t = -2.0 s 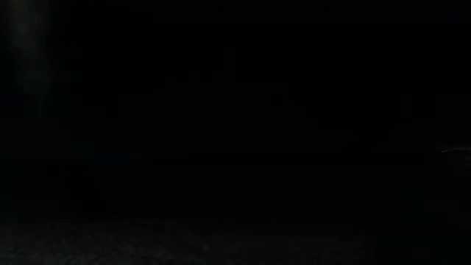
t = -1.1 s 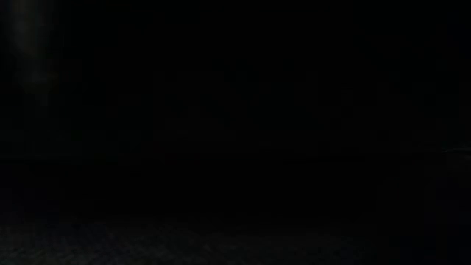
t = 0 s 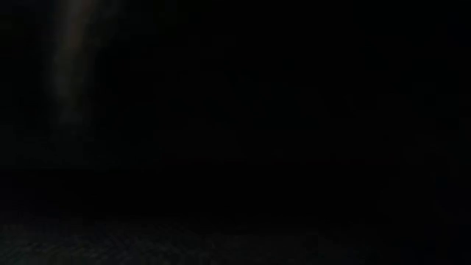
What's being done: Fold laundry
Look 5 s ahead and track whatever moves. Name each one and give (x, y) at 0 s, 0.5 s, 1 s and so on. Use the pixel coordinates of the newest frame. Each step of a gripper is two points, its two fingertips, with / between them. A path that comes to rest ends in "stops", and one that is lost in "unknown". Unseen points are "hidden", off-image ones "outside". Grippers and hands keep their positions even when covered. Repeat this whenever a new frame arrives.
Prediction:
light blue jeans: (235, 132) (235, 132) (235, 136) (230, 172) (229, 180) (231, 180) stops
left gripper: outside outside outside (27, 80)/(34, 79) (40, 94)/(47, 92) (40, 95)/(47, 94) (29, 90)/(37, 90) (9, 97)/(16, 96) (0, 82)/(6, 82) outside (14, 83)/(3, 78)
right gripper: outside outside outside (258, 105)/(268, 109) (276, 118)/(283, 121) (265, 110)/(271, 113) (241, 81)/(245, 85) (237, 54)/(243, 58) (226, 91)/(233, 95) (219, 79)/(226, 85) (219, 130)/(230, 135)

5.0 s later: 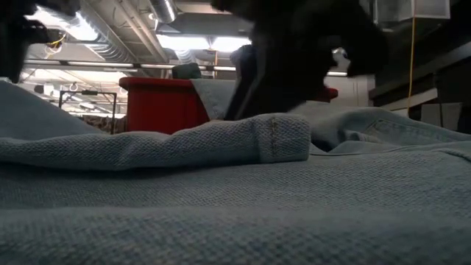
left gripper: (14, 83)/(3, 78) (35, 88)/(20, 85) outside outside outside outside outside outside outside outside outside
right gripper: (219, 130)/(230, 135) (258, 147)/(287, 155) (258, 147)/(287, 155) (258, 147)/(287, 155) (249, 144)/(277, 152) (215, 131)/(236, 137) (214, 133)/(237, 137) (229, 141)/(256, 144) (247, 137)/(277, 140) (259, 124)/(289, 128) (262, 125)/(293, 129)

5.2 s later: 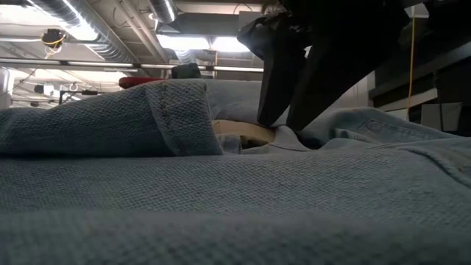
light blue jeans: (231, 179) (231, 179) (231, 179) (231, 179) (230, 178) (230, 177) (230, 178) (227, 176) (221, 171) (215, 166) (214, 166)
right gripper: (263, 126)/(294, 130) (263, 126)/(294, 131) (268, 128)/(299, 133) (272, 131)/(303, 136) (272, 131)/(303, 136) (276, 124)/(308, 128) (288, 105)/(320, 107) (299, 87)/(332, 87) outside outside outside

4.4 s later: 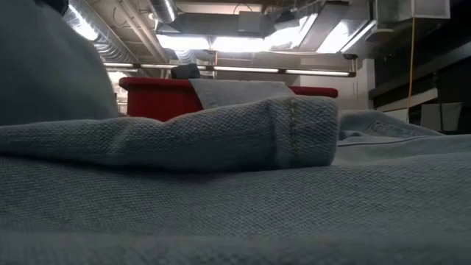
left gripper: outside outside outside outside outside (3, 11)/(10, 13) outside outside (3, 26)/(10, 28) (3, 28)/(10, 30) (5, 14)/(13, 16)
right gripper: outside outside outside outside (69, 1)/(91, 15) (72, 1)/(95, 18) (84, 6)/(106, 26) (91, 10)/(112, 31) (94, 13)/(117, 34) (103, 23)/(128, 43) (99, 19)/(123, 39)

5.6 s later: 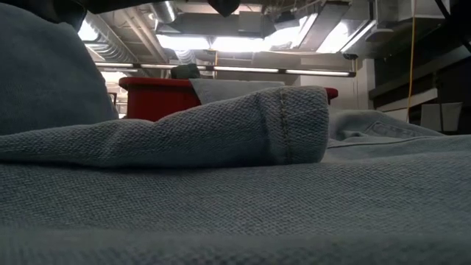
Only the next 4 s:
light blue jeans: (215, 166) (215, 166) (217, 168) (211, 163) (208, 158) (205, 155) stops
left gripper: (9, 15)/(16, 18) (7, 16)/(15, 18) (6, 34)/(13, 35) outside outside outside outside outside outside

